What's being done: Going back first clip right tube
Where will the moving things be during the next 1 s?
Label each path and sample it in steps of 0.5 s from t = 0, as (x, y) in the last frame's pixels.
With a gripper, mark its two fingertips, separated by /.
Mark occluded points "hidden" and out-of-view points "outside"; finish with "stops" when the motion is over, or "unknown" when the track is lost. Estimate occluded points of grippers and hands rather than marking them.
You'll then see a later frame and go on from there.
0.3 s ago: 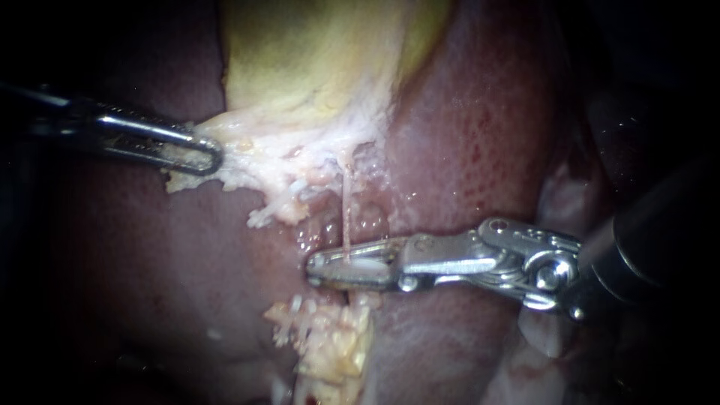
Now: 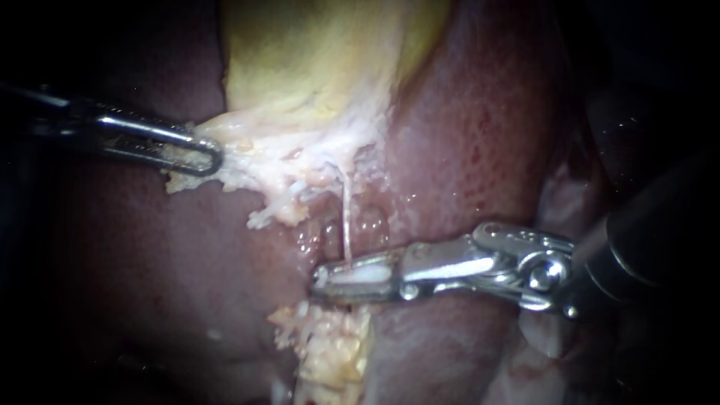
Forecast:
white surgical clip: (354, 277) (353, 250) (352, 254)
right gripper: (316, 276)/(313, 295) (361, 236)/(330, 282) (360, 228)/(351, 282)

